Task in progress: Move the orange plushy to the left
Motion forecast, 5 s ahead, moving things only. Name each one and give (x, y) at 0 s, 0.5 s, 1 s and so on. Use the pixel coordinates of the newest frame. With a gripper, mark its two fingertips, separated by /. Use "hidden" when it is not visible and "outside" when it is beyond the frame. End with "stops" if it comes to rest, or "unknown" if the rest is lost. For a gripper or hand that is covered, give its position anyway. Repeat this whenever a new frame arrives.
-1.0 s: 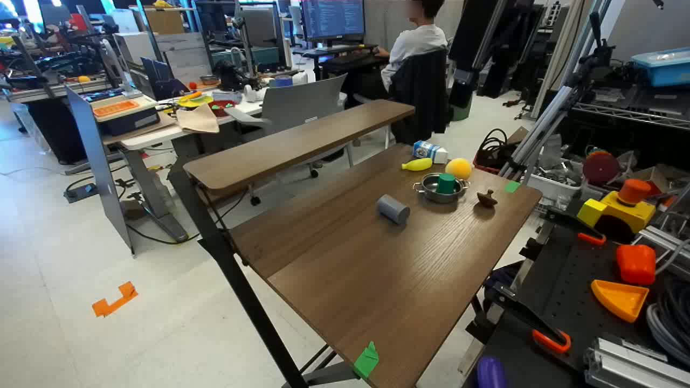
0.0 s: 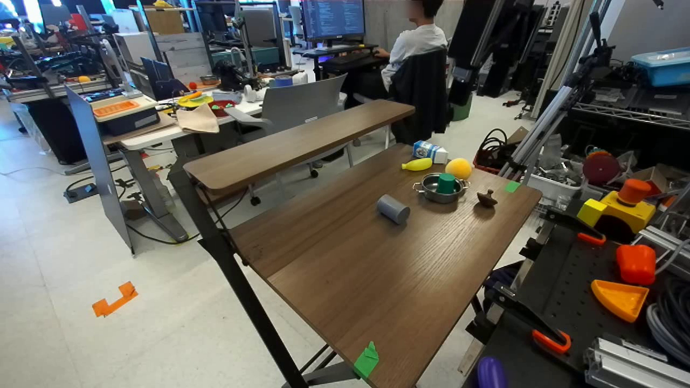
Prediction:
orange plush ball: (458, 169) (458, 169) (458, 169) (458, 169) (458, 169) (458, 169) (458, 170) (460, 149) (439, 144) (417, 167) (406, 198)
gripper: (488, 95)/(458, 103) (481, 101)/(445, 101) (483, 107)/(443, 102) (495, 116)/(455, 105) (487, 144)/(452, 130) (480, 171)/(449, 158) (469, 178)/(452, 170) (464, 158)/(457, 154) (445, 143)/(437, 140) (408, 171)/(399, 171) (399, 197)/(391, 200)

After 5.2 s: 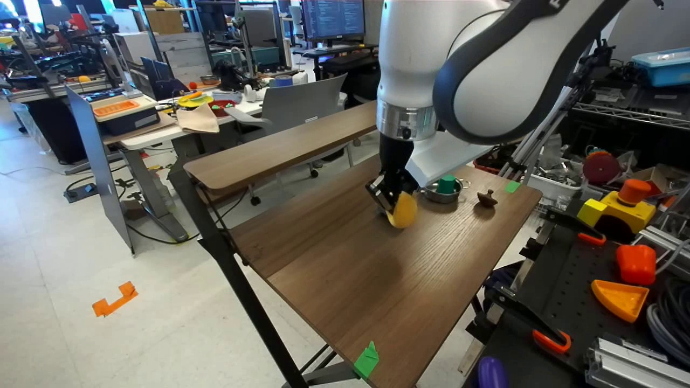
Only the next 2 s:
orange plush ball: (402, 210) (399, 230) (395, 227) stops
gripper: (399, 208)/(393, 213) (397, 229)/(391, 234) (397, 220)/(380, 233) (398, 190)/(365, 210) (411, 156)/(375, 169)

